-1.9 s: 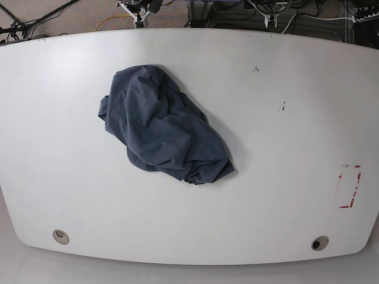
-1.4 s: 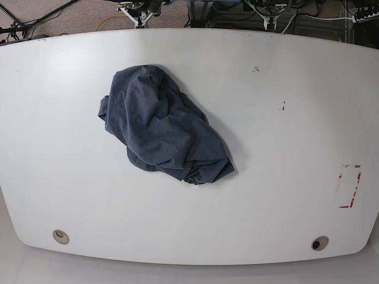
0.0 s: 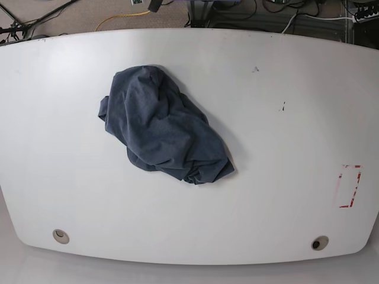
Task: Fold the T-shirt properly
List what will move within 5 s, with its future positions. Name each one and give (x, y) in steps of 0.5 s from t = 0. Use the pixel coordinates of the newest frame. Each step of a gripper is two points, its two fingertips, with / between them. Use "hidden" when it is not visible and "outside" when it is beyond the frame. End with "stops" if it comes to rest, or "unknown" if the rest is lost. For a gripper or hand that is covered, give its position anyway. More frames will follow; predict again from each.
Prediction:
robot's left gripper: outside outside (315, 15)/(286, 10) (320, 33)/(290, 31) (322, 51)/(286, 50) (324, 76)/(287, 75) (317, 96)/(281, 97) (312, 115)/(277, 116) (313, 118)/(277, 118) (315, 118)/(279, 118) (311, 119)/(275, 118)
robot's right gripper: outside outside (138, 3)/(125, 5) (135, 45)/(122, 47) (134, 93)/(113, 96) (130, 130)/(109, 134) (90, 141)/(71, 142) (96, 114)/(80, 113) (107, 110)/(91, 108) (123, 114)/(108, 113) (112, 113)/(111, 113)

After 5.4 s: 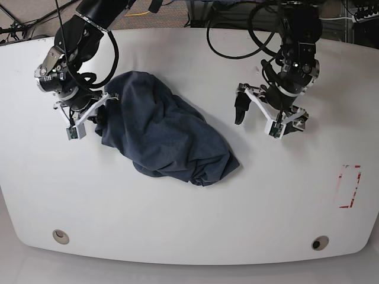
dark blue T-shirt: (164, 131) (163, 132) (162, 133) (159, 137) (159, 148) (171, 183) (183, 217) (193, 236) (195, 208) (194, 158) (198, 137)
robot's left gripper: (278, 139)/(243, 128) (262, 154)/(230, 146) (251, 170)/(220, 165) (224, 171)/(212, 169) (227, 181)/(226, 181) (249, 204)/(248, 204) (271, 239)/(269, 239) outside (307, 232)/(306, 232) (290, 152)/(289, 151) (286, 107)/(285, 107)
robot's right gripper: (103, 121)/(101, 121) (105, 129)/(103, 130) (103, 128)/(102, 129) (102, 128)/(101, 128) (89, 141)/(88, 141) (85, 178)/(84, 178) (75, 232)/(73, 232) outside (58, 234)/(57, 234) (76, 156)/(75, 156) (75, 119)/(74, 119)

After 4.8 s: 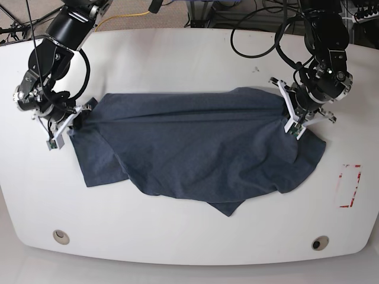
dark blue T-shirt: (197, 145) (200, 128) (202, 122) stops
robot's left gripper: (287, 122)/(287, 122) (285, 94)/(284, 93) (285, 88)/(285, 88) (286, 89)/(285, 88) (286, 89)/(285, 88) (286, 93)/(285, 92) (287, 99)/(286, 99) (283, 104)/(276, 98) (297, 149)/(278, 135) (282, 192)/(263, 183) (279, 194)/(261, 191)
robot's right gripper: (78, 127)/(77, 128) (77, 109)/(76, 109) (79, 100)/(73, 98) (92, 86)/(78, 82) (101, 77)/(88, 72) (104, 79)/(93, 75) (103, 80)/(94, 78) (99, 81)/(99, 81) (97, 86)/(97, 86) (97, 90)/(96, 90) (97, 89)/(96, 89)

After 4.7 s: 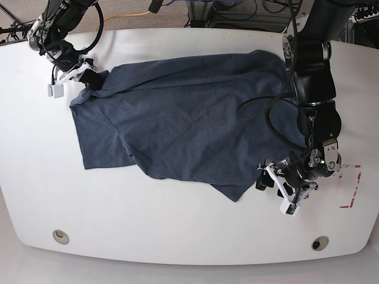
dark blue T-shirt: (203, 120) (203, 120) (208, 111) (212, 101) (214, 99) (214, 99) (214, 99) (215, 99) (216, 104) (217, 119) (218, 163)
robot's left gripper: (279, 199)/(261, 193) (278, 183)/(260, 182) (290, 156)/(273, 155) (309, 147)/(290, 143) (307, 171)/(288, 169) (293, 171)/(276, 172) (266, 167)/(250, 165) (273, 168)/(272, 168) (297, 183)/(296, 183) (309, 201)/(307, 200) (331, 238)/(329, 238)
robot's right gripper: (96, 90)/(96, 90) (97, 88)/(97, 88) (97, 88)/(97, 88) (97, 90)/(97, 90) (103, 93)/(103, 93) (102, 95)/(102, 95) (102, 96)/(101, 95) (102, 96)/(102, 95) (91, 116)/(91, 115) (86, 148)/(86, 148) (70, 198)/(69, 199)

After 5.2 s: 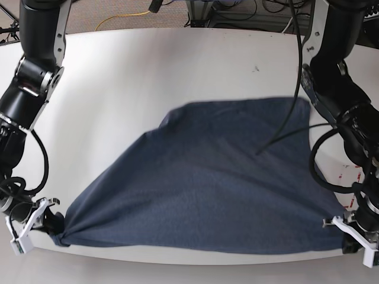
dark blue T-shirt: (218, 186) (204, 248) (204, 199) (210, 165) (212, 155) (213, 151) (213, 147) (213, 147) (211, 147) (204, 143) (204, 140)
robot's left gripper: (347, 252)/(345, 252) outside (343, 210)/(342, 210) (334, 141)/(332, 140) (336, 122)/(334, 121) (337, 122)/(336, 121) (337, 122)/(335, 121) (337, 122)/(335, 121) (340, 121)/(339, 120) (342, 131)/(341, 130) (324, 148)/(323, 148)
robot's right gripper: (59, 225)/(58, 225) (45, 264)/(44, 264) (74, 182)/(73, 182) (95, 126)/(94, 127) (109, 99)/(102, 99) (109, 82)/(97, 88) (106, 101)/(95, 101) (111, 102)/(100, 101) (99, 97)/(99, 97) (89, 85)/(88, 85) (88, 84)/(87, 84)

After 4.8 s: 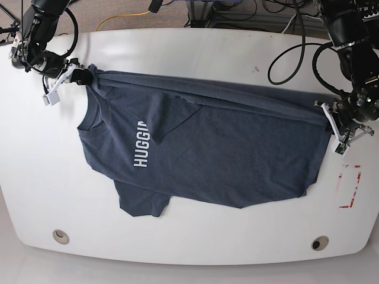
dark blue T-shirt: (204, 141) (203, 139) (202, 137) (202, 137) (201, 135) (205, 128) (209, 122) stops
robot's left gripper: (334, 139)/(332, 138) (325, 147)/(324, 146) (345, 157)/(328, 150) (327, 132)/(310, 125) (320, 121)/(303, 115) (328, 101)/(312, 95) (327, 87)/(310, 79) stops
robot's right gripper: (88, 84)/(87, 84) (89, 84)/(88, 84) (88, 85)/(87, 85) (85, 89)/(84, 89) (85, 83)/(84, 83) (78, 80)/(66, 80) (118, 80)/(103, 87) (149, 113)/(133, 125) (164, 118)/(149, 130) (159, 121)/(157, 123) (151, 137)/(151, 138)

